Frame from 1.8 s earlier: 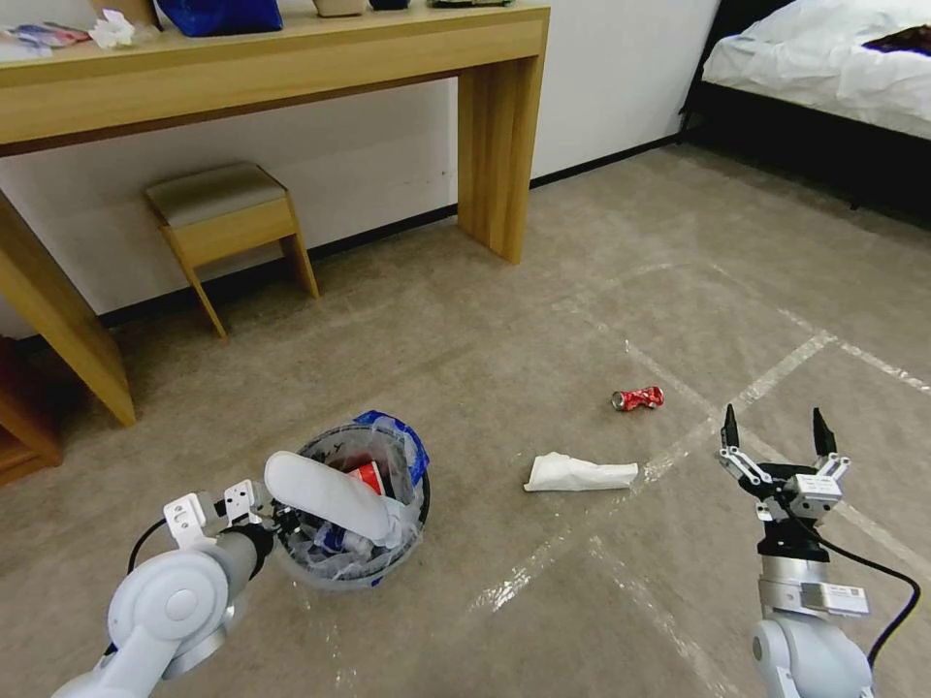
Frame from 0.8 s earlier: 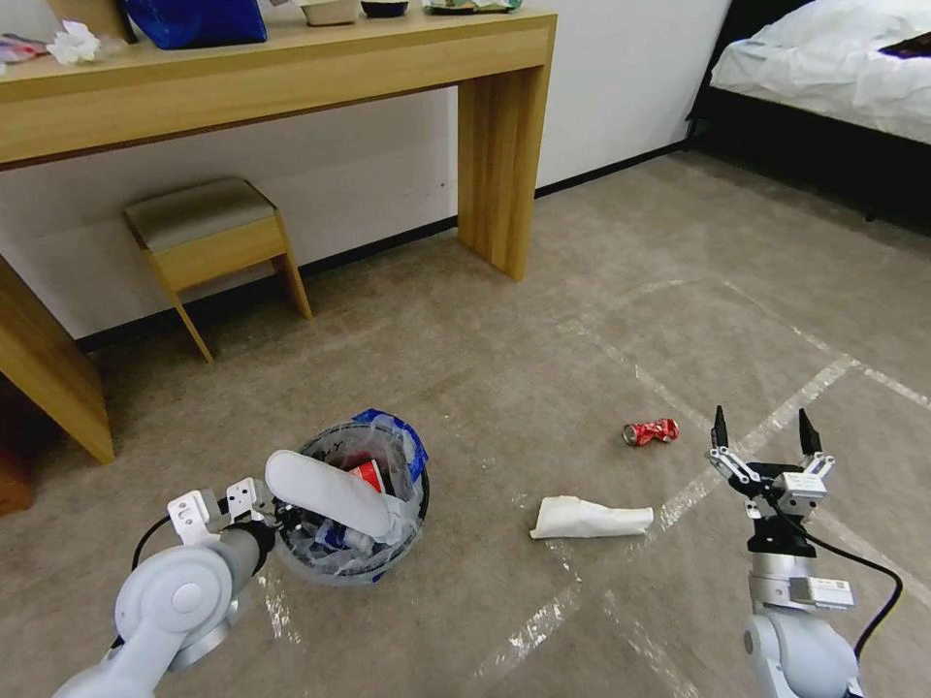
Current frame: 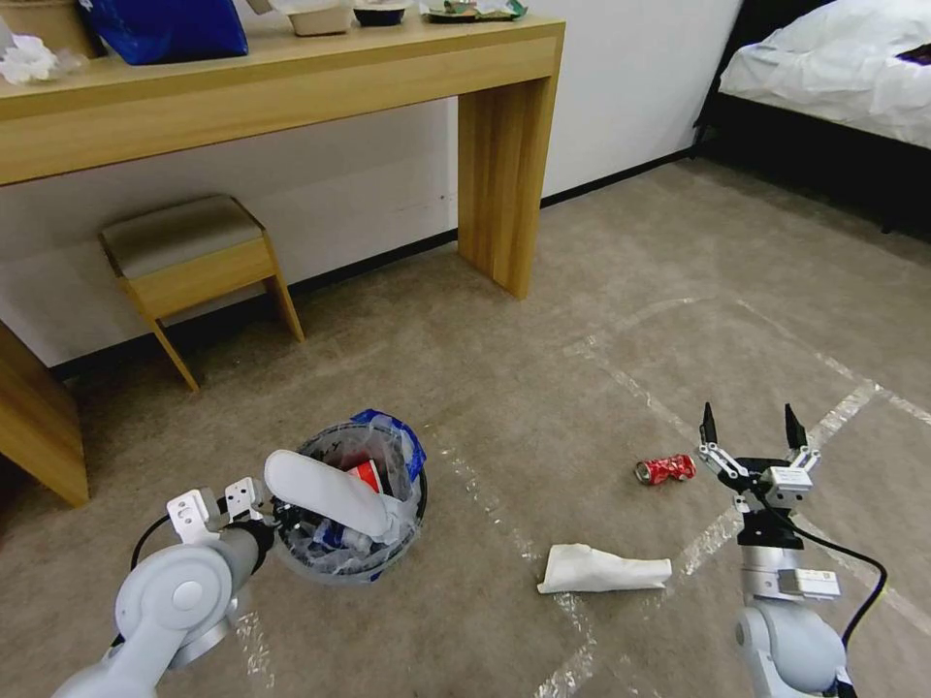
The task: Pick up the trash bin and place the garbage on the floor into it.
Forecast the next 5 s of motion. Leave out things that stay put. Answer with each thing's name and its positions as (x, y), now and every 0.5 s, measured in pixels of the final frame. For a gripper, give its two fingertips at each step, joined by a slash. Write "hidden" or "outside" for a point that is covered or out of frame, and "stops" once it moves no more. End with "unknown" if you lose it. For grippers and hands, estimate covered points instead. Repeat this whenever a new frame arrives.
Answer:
robot's right gripper: (791, 410)/(711, 407) (768, 386)/(695, 405) (683, 410)/(665, 469) (686, 517)/(701, 581) (656, 562)/(675, 626) (615, 543)/(628, 601) (620, 555)/(630, 613) (625, 556)/(632, 611) (621, 556)/(626, 610) (617, 570)/(621, 612) (621, 583)/(622, 601)

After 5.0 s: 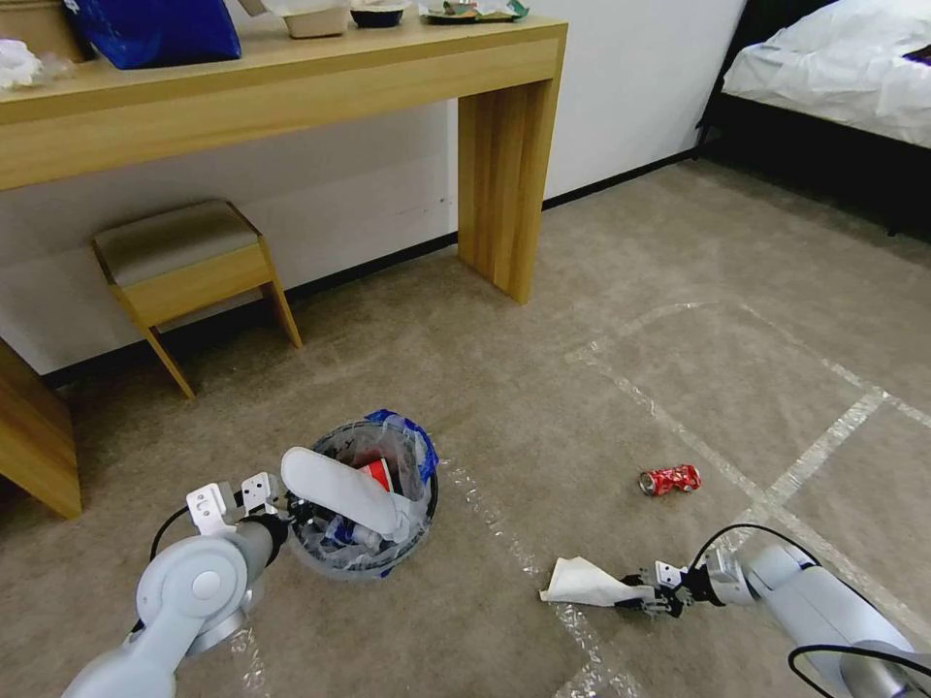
white paper tissue: (598, 585) (591, 538) (605, 403) (522, 294) (377, 331) (271, 376) (271, 415) (292, 417) (317, 425) (323, 437) (323, 452)
robot's right gripper: (621, 583)/(622, 601) (620, 554)/(620, 555) (633, 414)/(632, 414) (549, 329)/(549, 329) (390, 363)/(390, 363) (294, 416)/(294, 416) (299, 450)/(299, 450) (315, 447)/(315, 447) (347, 449)/(347, 450) (357, 463)/(357, 463) (351, 457)/(346, 478)

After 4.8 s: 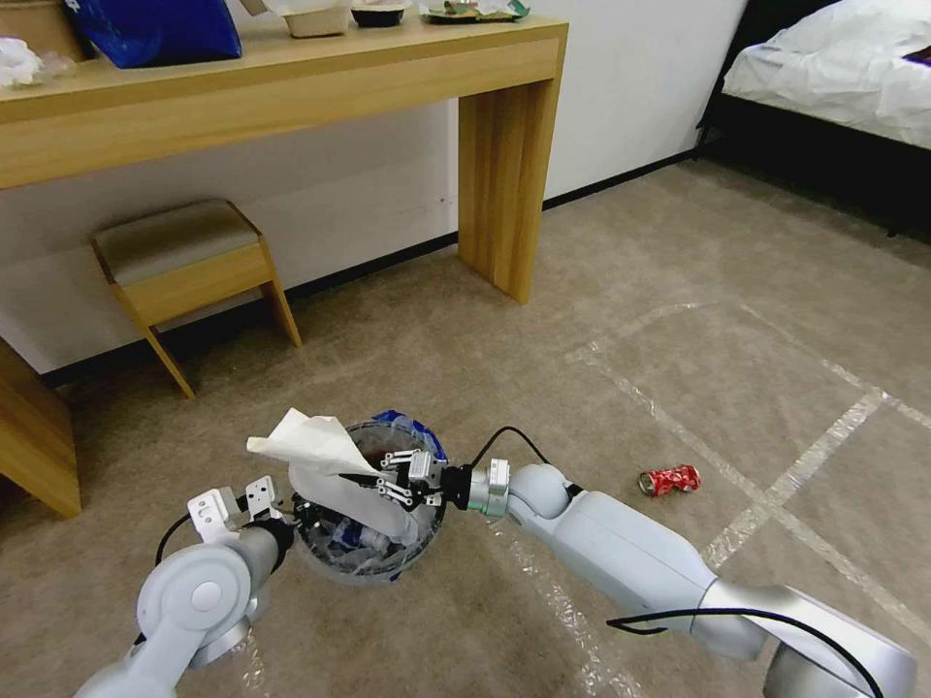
trash bin with plastic liner: (368, 499) (370, 500) (370, 500) (367, 498) (363, 497) (363, 492) (370, 482) stops
white paper tissue: (316, 446) (338, 462) (355, 475) (356, 478) (356, 482) (358, 481) (363, 471) stops
crushed red soda can: (669, 480) (669, 480) (669, 480) (669, 480) (669, 480) (669, 480) (669, 480) (669, 480) (661, 476) (654, 473) (641, 467)
robot's left gripper: (320, 505)/(320, 505) (322, 506)/(322, 506) (319, 505)/(319, 505) (316, 505)/(317, 505) (315, 505)/(315, 505) (309, 500)/(309, 499) (321, 489)/(321, 489) stops
robot's right gripper: (350, 464)/(348, 473) (352, 441)/(340, 485) (379, 427)/(362, 488) (391, 381)/(372, 444) (512, 226)/(467, 282) (695, 240)/(624, 265) (824, 321)/(740, 330) (803, 356)/(721, 365) (785, 359)/(706, 370) (772, 363)/(696, 375) (769, 366)/(694, 377)

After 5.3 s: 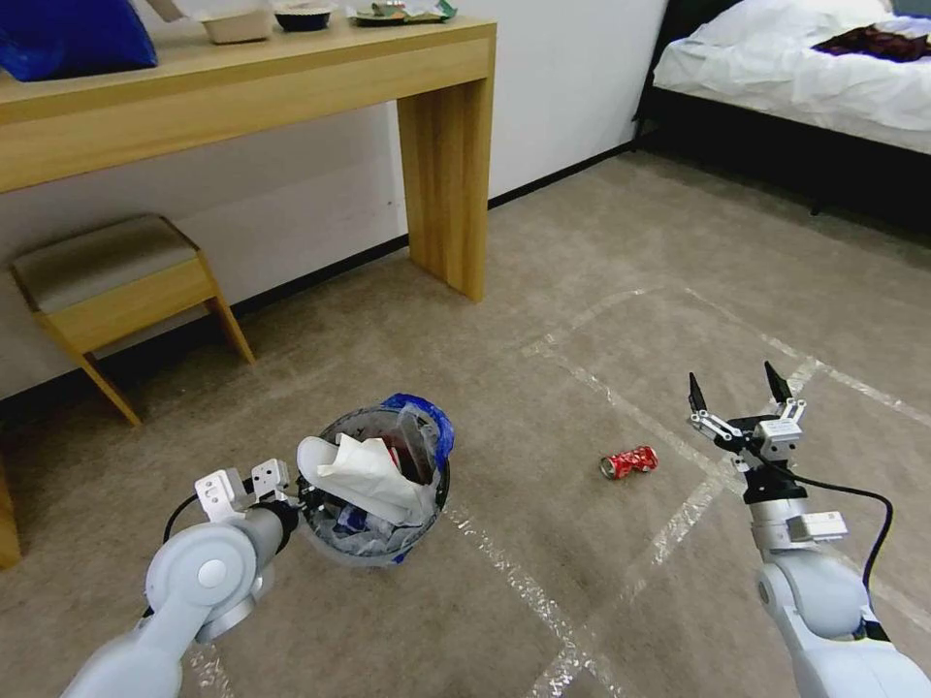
crushed red soda can: (630, 462) (626, 462) (631, 481) (645, 518) (656, 550) (668, 582) stops
robot's right gripper: (771, 366)/(695, 377) (749, 376)/(677, 383) (741, 377)/(670, 383) (735, 376)/(665, 382) (728, 373)/(660, 380) (736, 365)/(669, 385) (709, 427)/(686, 478) (728, 521)/(740, 582) (728, 537)/(749, 598) (700, 517)/(713, 573) (666, 518)/(678, 573)

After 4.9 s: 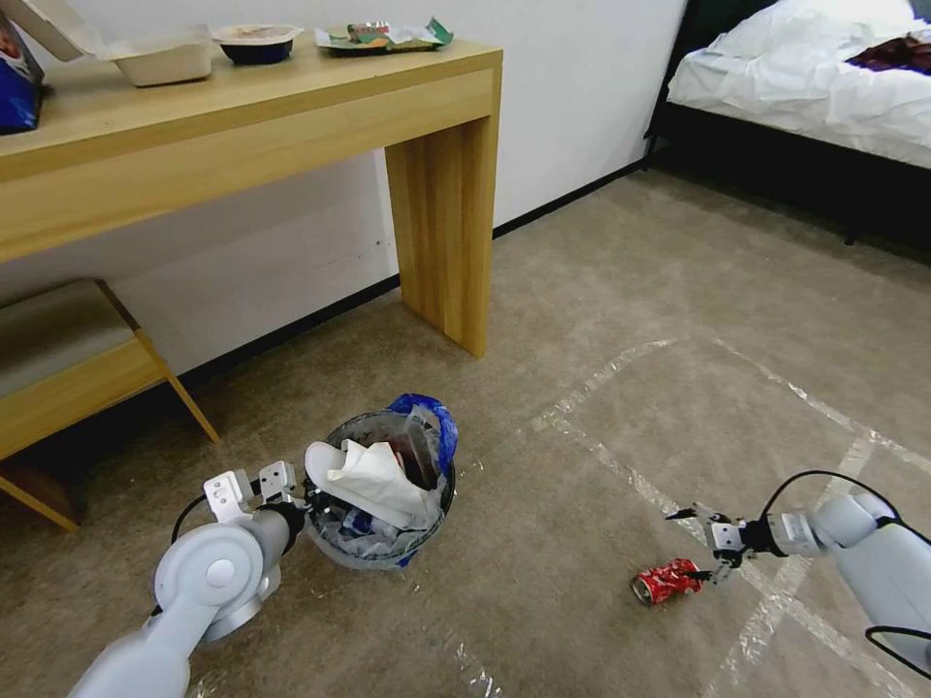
robot's right gripper: (671, 517)/(683, 572) (649, 529)/(662, 584) (653, 554)/(670, 611) (656, 559)/(673, 617) (659, 560)/(674, 616) (652, 562)/(664, 618) (657, 567)/(667, 622) (661, 557)/(669, 611) (660, 558)/(666, 611) (659, 561)/(664, 614) (655, 567)/(658, 610)

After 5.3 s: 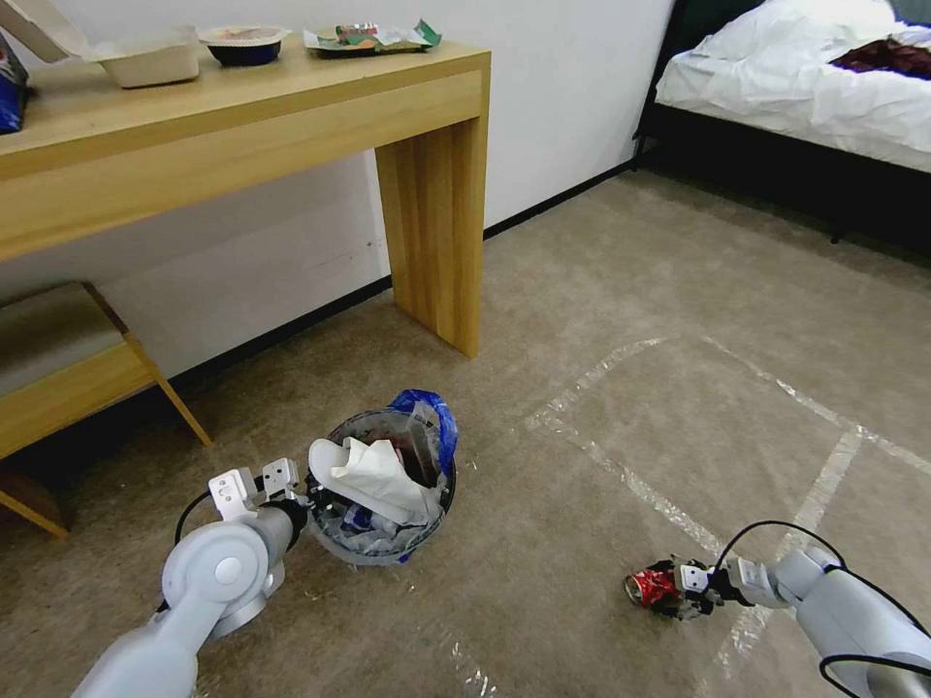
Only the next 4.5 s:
robot's right gripper: (655, 567)/(658, 608) (673, 569)/(674, 586) (700, 558)/(700, 558) (677, 557)/(677, 566) (673, 550)/(672, 588) (673, 545)/(670, 597) (666, 549)/(662, 600) (663, 554)/(657, 603) (659, 553)/(651, 601) (655, 556)/(645, 602)

